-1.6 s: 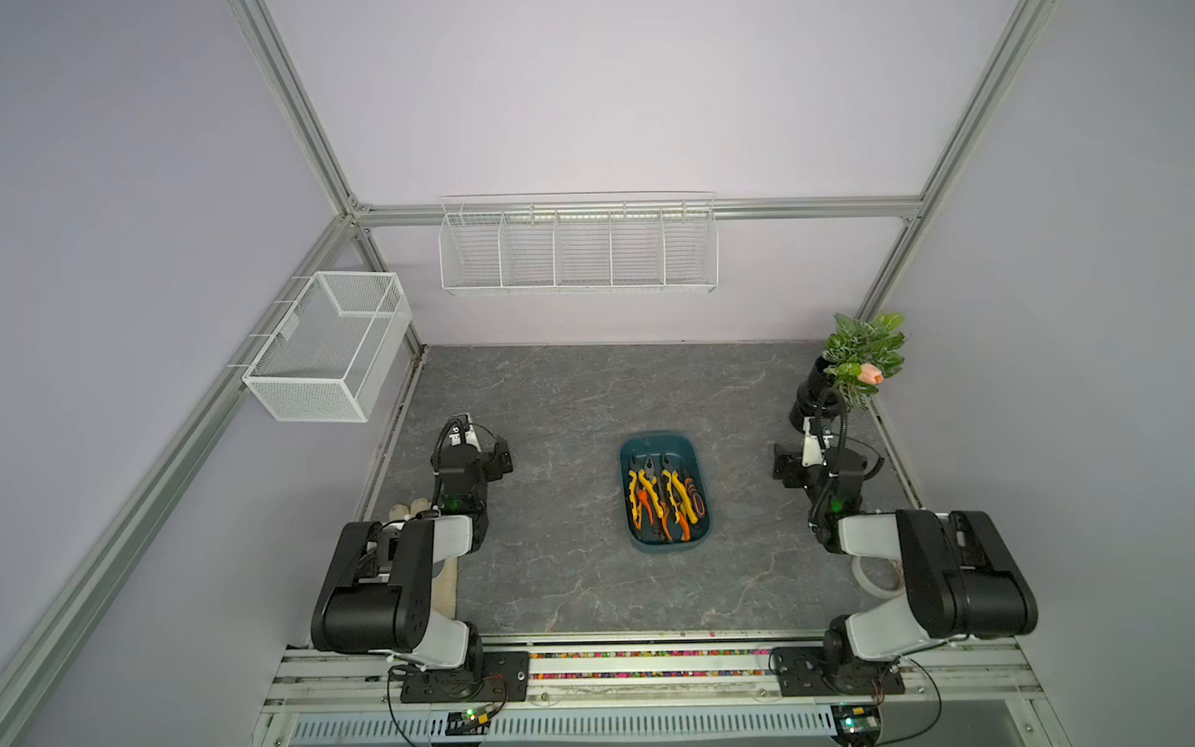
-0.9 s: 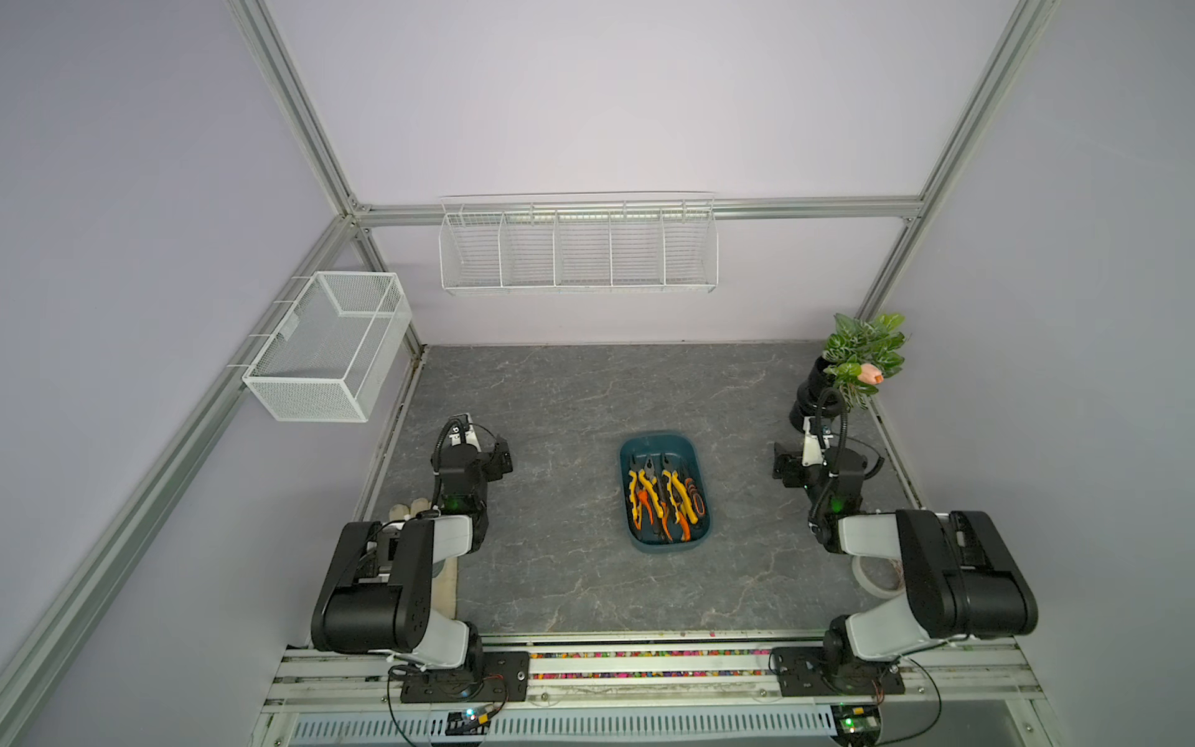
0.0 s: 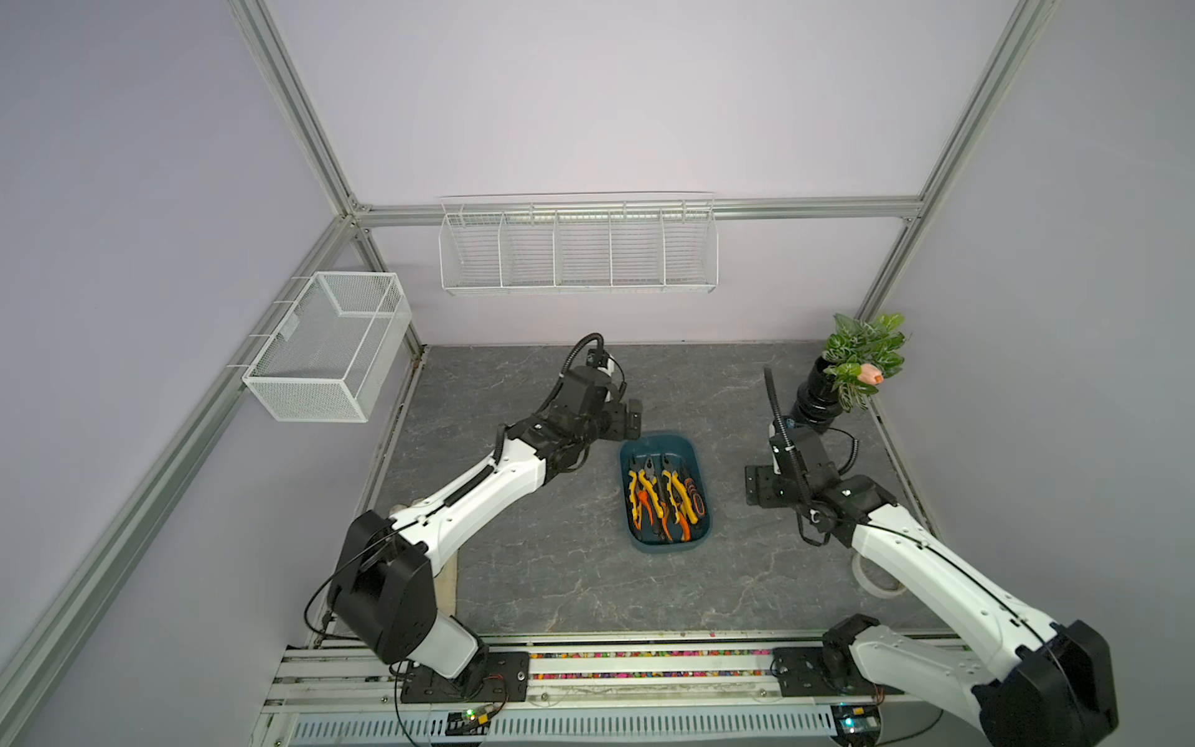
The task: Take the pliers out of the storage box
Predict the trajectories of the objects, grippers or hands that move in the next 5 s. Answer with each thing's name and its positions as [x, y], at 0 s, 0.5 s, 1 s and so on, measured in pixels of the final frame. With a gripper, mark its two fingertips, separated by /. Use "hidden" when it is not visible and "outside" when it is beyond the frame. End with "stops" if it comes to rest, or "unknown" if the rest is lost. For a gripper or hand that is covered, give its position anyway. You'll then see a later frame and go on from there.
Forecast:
teal storage box: [665, 491] [665, 491] [665, 491] [659, 491] [644, 491] [601, 483] [587, 483] stops
yellow long-nose pliers: [650, 489] [650, 489] [651, 489] [647, 490] [635, 491] [589, 483] [575, 483] stops
yellow and black combination pliers: [680, 493] [680, 493] [680, 493] [674, 494] [659, 495] [615, 486] [602, 487] stops
robot's left gripper: [595, 405]/[641, 410] [610, 467]/[644, 465] [604, 487]/[629, 484] [620, 487]/[623, 486] [601, 481]/[604, 481] [561, 476]/[564, 476] [545, 474]/[548, 474] [536, 468]/[559, 468] [572, 470]/[590, 470] [557, 476]/[576, 478] [550, 481]/[567, 482]
robot's right gripper: [748, 479]/[793, 477] [739, 492]/[788, 494] [738, 498]/[787, 500] [739, 501]/[788, 503] [739, 505]/[784, 507] [705, 501]/[749, 495] [676, 499]/[719, 490] [680, 502]/[723, 493] [687, 510]/[731, 500] [696, 517]/[741, 508] [695, 518]/[739, 510]

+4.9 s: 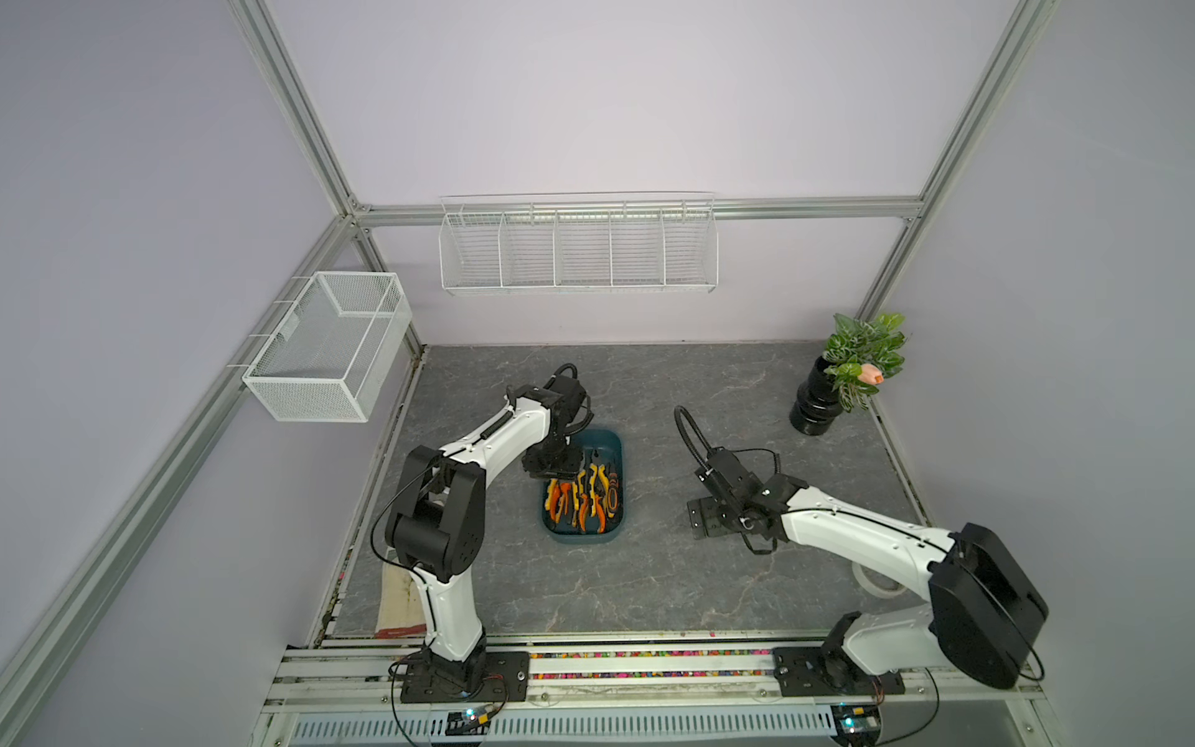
yellow long-nose pliers: [573, 484] [573, 485] [573, 485] [575, 483] [590, 487] [623, 491] [649, 486] [659, 486] [666, 487] [673, 486] [678, 484]
robot's left gripper: [549, 480]/[568, 481] [557, 486]/[574, 489] [563, 486]/[569, 487] [567, 485]/[573, 485] [588, 492]/[593, 493] [617, 485]/[623, 487] [631, 487]/[636, 490] [642, 488]/[647, 491] [650, 488]/[656, 491] stops
robot's right gripper: [695, 518]/[739, 510] [694, 519]/[738, 512] [695, 523]/[739, 515] [694, 511]/[737, 504] [687, 477]/[733, 477] [673, 457]/[709, 468] [668, 451]/[698, 463] [664, 448]/[690, 461] [665, 454]/[684, 463] stops

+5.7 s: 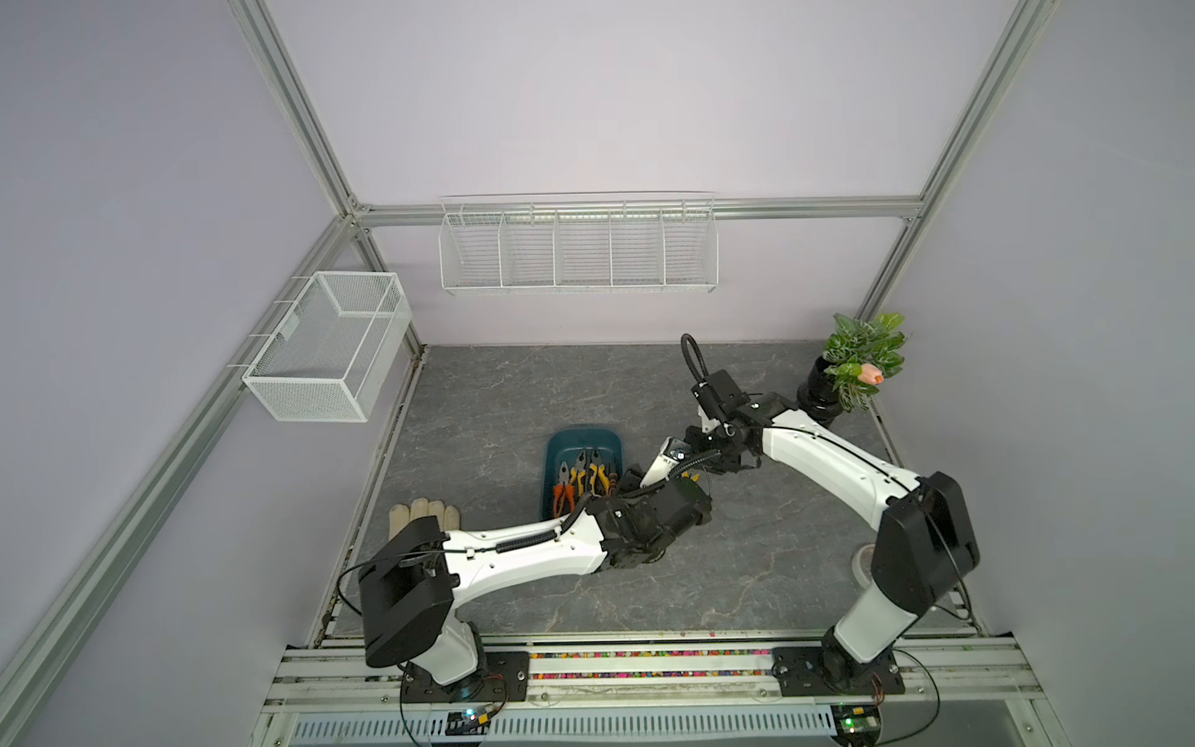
yellow long-nose pliers: [682, 482] [680, 478] [674, 478] [663, 467] [660, 458] stops
robot's left gripper: [636, 465]/[663, 479] [588, 451]/[618, 459] [576, 462]/[606, 470] [572, 466]/[602, 473] [569, 470]/[599, 477] [569, 471]/[598, 478] [569, 471]/[598, 478] [566, 470]/[596, 477] [557, 482]/[586, 489] [579, 497]/[601, 501] [582, 495]/[594, 496]
robot's right gripper: [686, 462]/[696, 464] [677, 446]/[688, 447] [667, 455]/[677, 455] [652, 439]/[662, 439] [651, 426]/[660, 426] [651, 428]/[660, 427] [648, 427]/[665, 427] [643, 418]/[669, 416] [668, 385]/[697, 384] [691, 430]/[720, 430] [699, 433]/[727, 434]

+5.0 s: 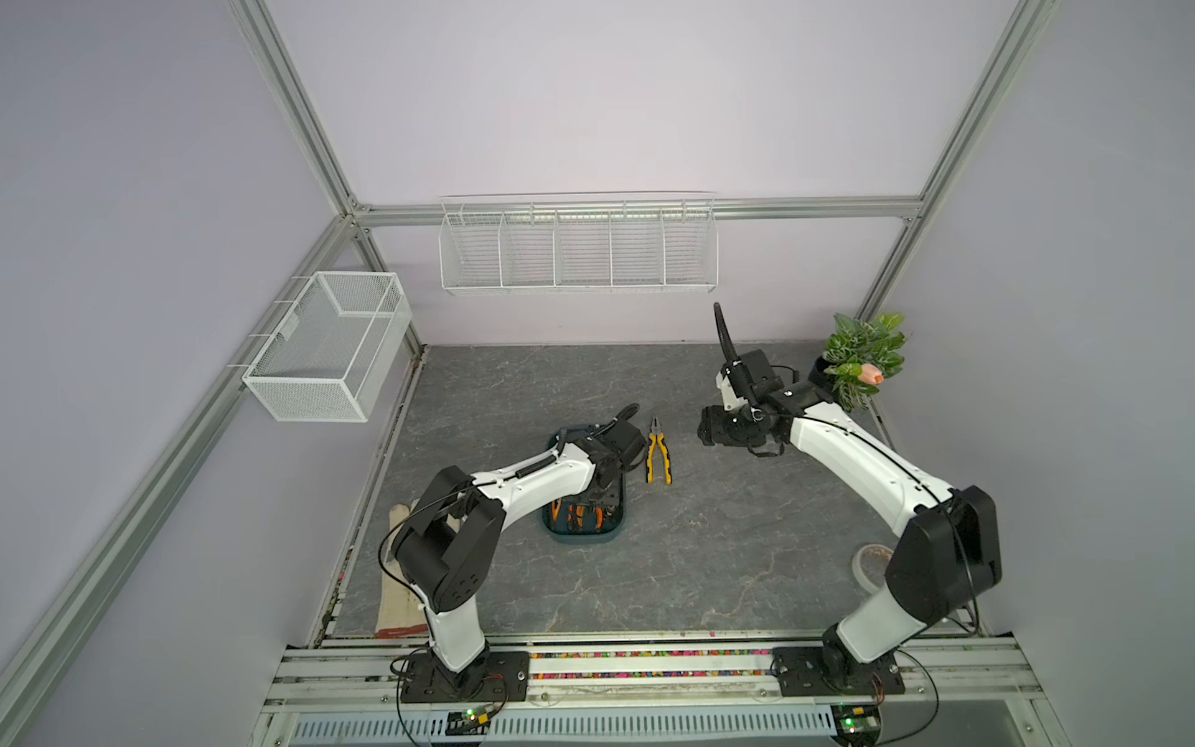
robot's right gripper: [699, 433]/[727, 434] [697, 432]/[725, 433] [698, 436]/[726, 438] [698, 437]/[726, 439] [676, 450]/[703, 449] stops

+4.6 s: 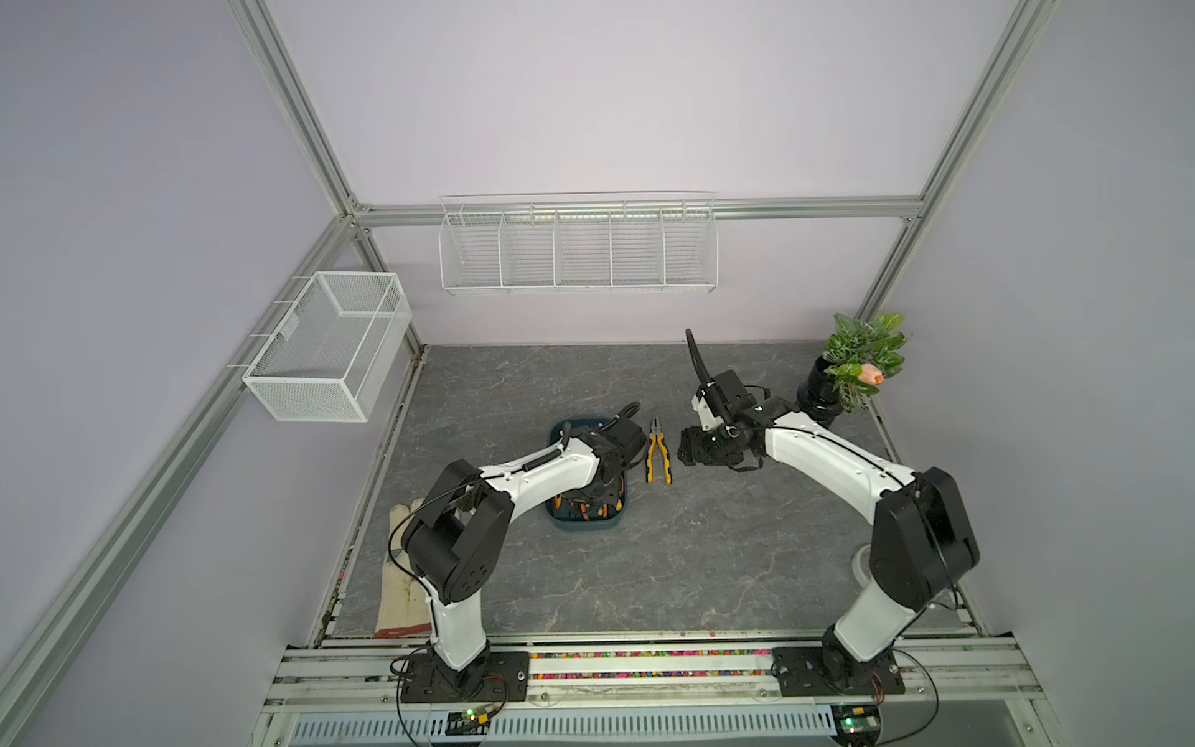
yellow and black combination pliers: [603, 480] [605, 477] [608, 474] [613, 471] [614, 468] [612, 467] [618, 465] [622, 463] [623, 463] [629, 463] [634, 461]
robot's left gripper: [583, 494]/[589, 495] [565, 479]/[571, 479] [582, 488]/[588, 488] [592, 481]/[598, 482] [599, 479]/[605, 480] [599, 479]/[605, 480] [607, 485]/[613, 486] stops
robot's right gripper: [679, 456]/[705, 456] [681, 455]/[708, 455] [666, 454]/[691, 453] [642, 476]/[667, 472] [628, 488]/[653, 485] [644, 473]/[671, 468] [636, 429]/[661, 429] [628, 433]/[650, 436] [618, 431]/[640, 434] [622, 441]/[641, 444] [622, 444]/[640, 447]

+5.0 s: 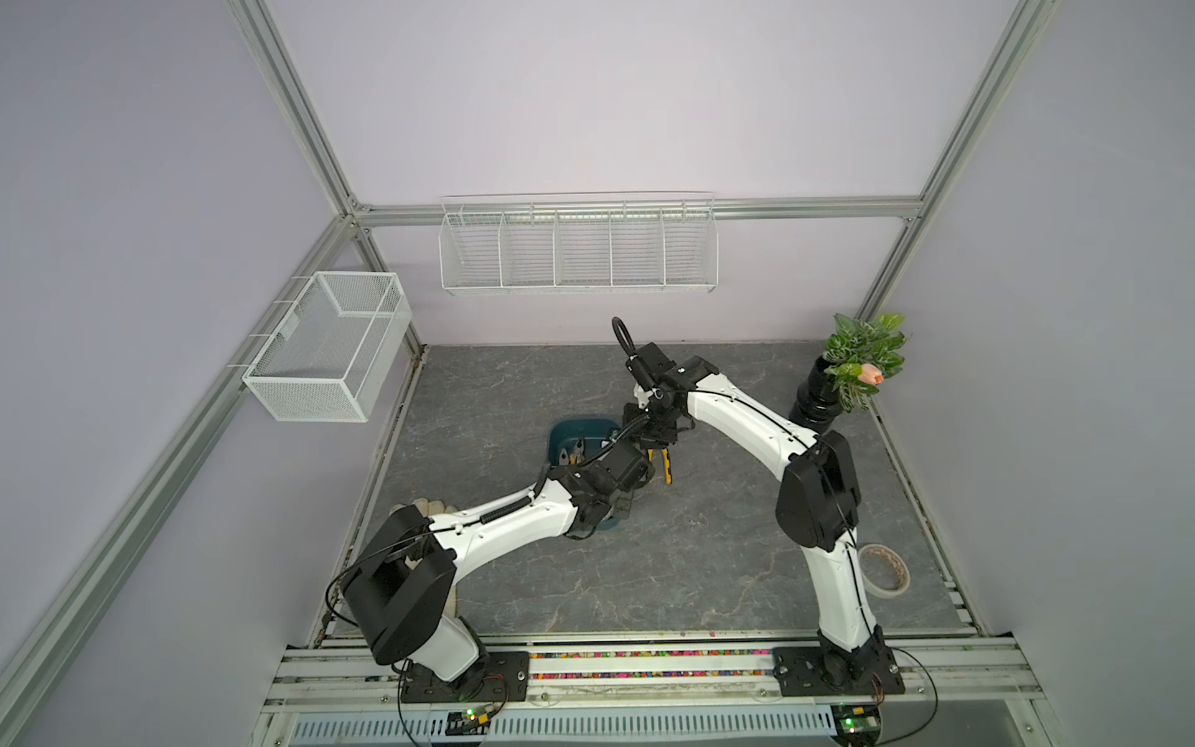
yellow and black combination pliers: [635, 461] [635, 461] [635, 461] [636, 460] [656, 459] [678, 458] [704, 461] [696, 467] [694, 458] stops
robot's left gripper: [606, 486]/[612, 488] [602, 490]/[608, 492] [606, 486]/[612, 487] [609, 484]/[615, 486] [605, 473]/[634, 479] [589, 460]/[619, 465] [589, 460]/[618, 464] [586, 466]/[615, 471] stops
robot's right gripper: [622, 444]/[639, 447] [618, 449]/[634, 453] [620, 451]/[632, 456] [623, 448]/[632, 452] [634, 447]/[643, 450] [681, 422]/[691, 425] stops

